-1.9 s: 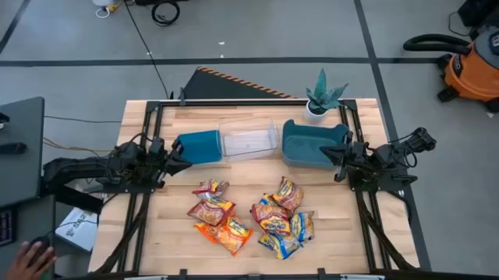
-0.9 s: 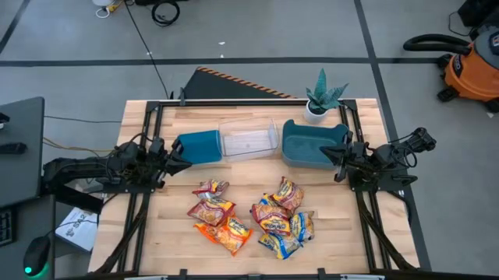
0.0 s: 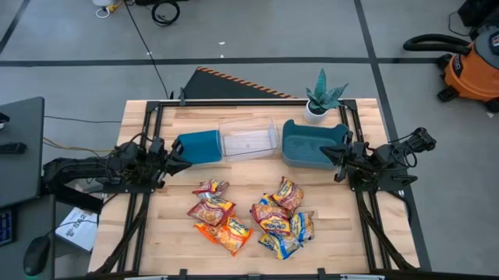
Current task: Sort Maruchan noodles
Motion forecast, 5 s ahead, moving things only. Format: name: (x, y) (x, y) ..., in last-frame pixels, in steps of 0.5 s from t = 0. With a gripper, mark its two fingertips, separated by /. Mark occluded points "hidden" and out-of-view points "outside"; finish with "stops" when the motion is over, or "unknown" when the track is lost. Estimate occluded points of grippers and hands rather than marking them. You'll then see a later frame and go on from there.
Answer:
robot's right gripper: (320, 149)/(320, 148) (320, 148)/(320, 147) (325, 139)/(325, 138) (328, 134)/(329, 133) (324, 140)/(324, 140) (307, 141)/(307, 140) (275, 176)/(276, 174) (271, 197)/(270, 191) (276, 200)/(275, 195) (277, 192)/(277, 191) (280, 170)/(280, 170)

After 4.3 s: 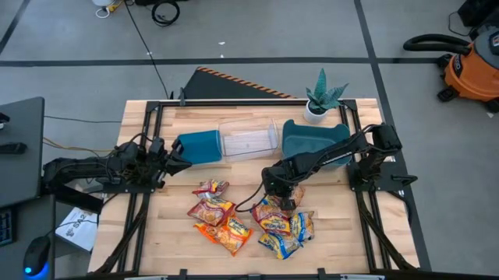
red Maruchan noodle packet: (289, 195) hidden hidden (324, 151) (321, 153) stops
robot's right gripper: (276, 196)/(276, 196) (278, 179)/(278, 179) (292, 140)/(292, 140) (317, 142)/(317, 141) (313, 149)/(314, 148) (305, 143)/(307, 140) (273, 162)/(274, 156) (257, 202)/(255, 197) (256, 210)/(251, 201) (256, 207)/(253, 200) (256, 207)/(254, 203)

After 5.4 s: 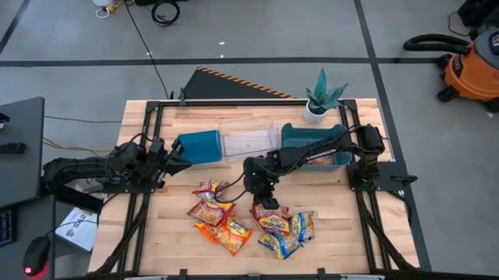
red Maruchan noodle packet: (272, 218) (274, 219) (274, 200) (280, 192) (281, 191) (284, 189) (283, 189) (282, 183) (281, 172) (287, 156) (303, 148)
robot's right gripper: (255, 206)/(254, 203) (258, 202)/(258, 202) (261, 191)/(261, 190) (262, 192)/(261, 189) (269, 208)/(266, 199) (285, 209)/(283, 200) (292, 202)/(290, 199) (290, 192)/(290, 192) (285, 166)/(285, 165) (288, 148)/(288, 147) (316, 130)/(317, 130)

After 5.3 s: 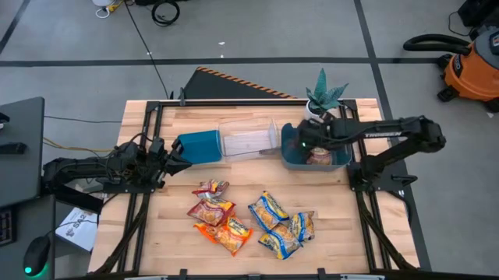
red Maruchan noodle packet: (312, 145) (303, 150) (299, 151) stops
blue Maruchan noodle packet: (268, 212) (268, 212) (268, 212) (268, 212) (269, 212) (269, 212) (265, 203) (264, 198) (266, 194) (266, 191) (263, 188)
robot's right gripper: (306, 132)/(307, 132) (305, 153)/(305, 153) (303, 150)/(305, 143) (270, 176)/(271, 168) (257, 204)/(256, 196) (260, 210)/(258, 202) (259, 196)/(258, 193) (263, 186)/(263, 185) (250, 185)/(250, 181) (251, 186)/(252, 178) (256, 183)/(256, 183)

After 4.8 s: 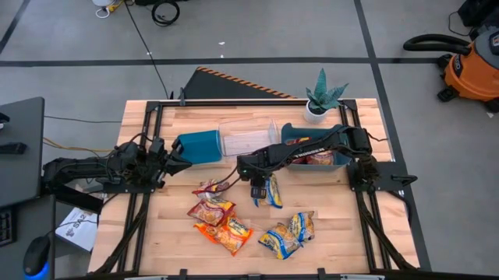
blue Maruchan noodle packet: (266, 191) (259, 183) (252, 175) (246, 166) (252, 142) (259, 136) (254, 137) (254, 141) stops
robot's right gripper: (253, 185)/(253, 181) (253, 183)/(253, 182) (248, 179)/(248, 179) (239, 158)/(239, 158) (247, 121)/(247, 121) (255, 130)/(255, 129) (256, 133)/(256, 129) (264, 148)/(264, 143) (260, 150)/(260, 145) (255, 187)/(253, 182) (286, 216)/(286, 208)

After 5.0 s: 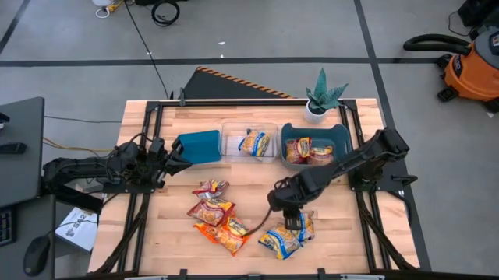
blue Maruchan noodle packet: (302, 226) (302, 226) (300, 223) (289, 211) (273, 201) (252, 173) (253, 156) (260, 149) (261, 145) stops
robot's right gripper: (286, 216)/(286, 208) (297, 224)/(298, 216) (296, 219)/(296, 214) (294, 203)/(294, 203) (276, 196)/(276, 195) (255, 168)/(255, 168) (256, 149)/(256, 148) (263, 143)/(263, 143) (263, 145)/(263, 143) (260, 159)/(261, 154) (283, 222)/(283, 216)

